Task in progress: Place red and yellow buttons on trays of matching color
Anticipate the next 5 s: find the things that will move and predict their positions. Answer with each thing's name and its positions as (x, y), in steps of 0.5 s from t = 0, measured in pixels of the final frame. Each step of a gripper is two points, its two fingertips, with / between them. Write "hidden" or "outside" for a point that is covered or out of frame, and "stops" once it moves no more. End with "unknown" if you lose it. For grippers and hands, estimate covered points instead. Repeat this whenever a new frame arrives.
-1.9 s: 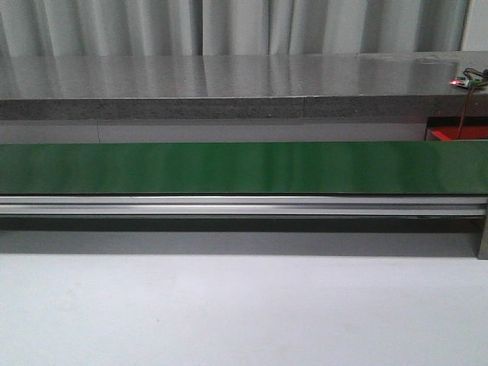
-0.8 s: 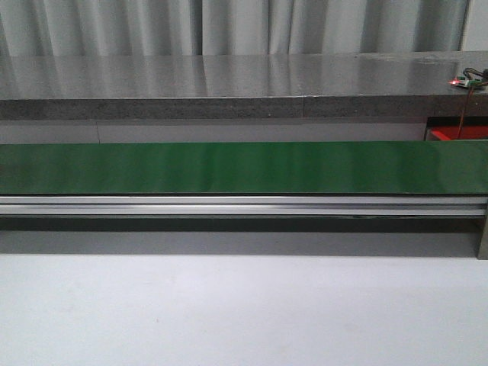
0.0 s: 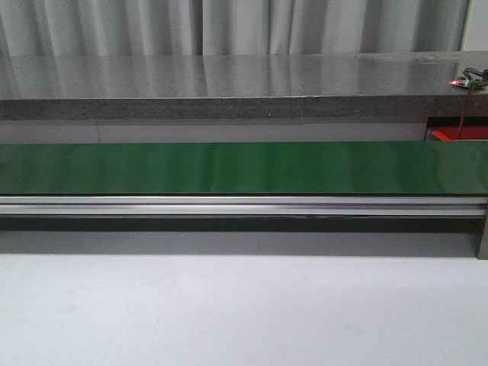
yellow mushroom push button: hidden hidden (15, 140) (39, 140) (65, 140) (92, 140) (119, 140) (146, 140) (172, 140) (201, 140) (228, 140)

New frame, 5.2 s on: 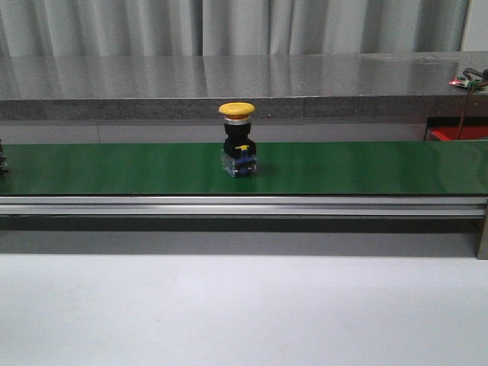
yellow mushroom push button: (239, 140) (263, 140) (290, 140) (318, 140) (347, 139) (377, 139) (405, 139) (420, 139) hidden hidden hidden
yellow mushroom push button: (1, 153) (7, 143) (29, 143) (54, 143) (83, 142) (111, 142) (137, 142) (164, 142) (192, 142) (220, 142) (251, 142)
robot's right gripper: outside outside outside outside outside (460, 23)/outside (401, 73)/(451, 74) (395, 117)/(439, 116) (432, 108)/(462, 107) outside outside

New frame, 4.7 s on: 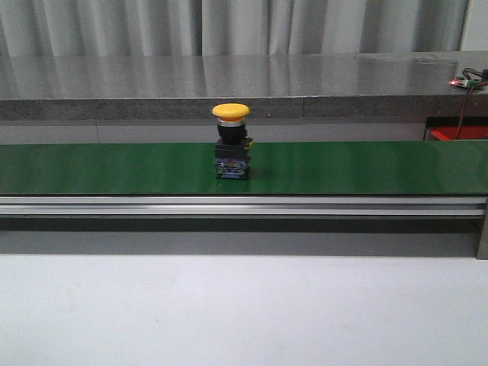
yellow mushroom push button: (233, 142) (263, 141) (294, 141) (322, 141) (349, 141) (376, 141) (403, 140) (423, 140) (445, 139) hidden hidden
robot's right gripper: outside outside outside outside outside outside (425, 53)/(474, 62) (394, 86)/(441, 93) (423, 121)/(469, 124) (441, 109)/(471, 111) outside

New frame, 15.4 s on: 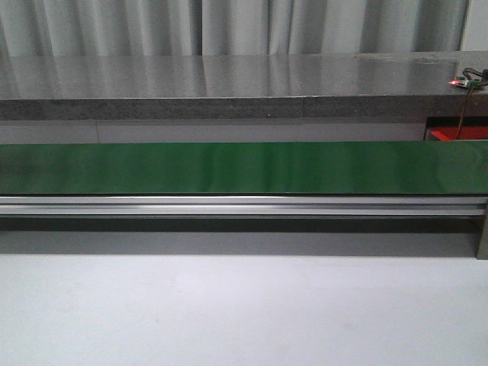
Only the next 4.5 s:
red mushroom push button: hidden (2, 149) (14, 140) (35, 140) (59, 140) (86, 139) (113, 139) (139, 139) (165, 139) (190, 139)

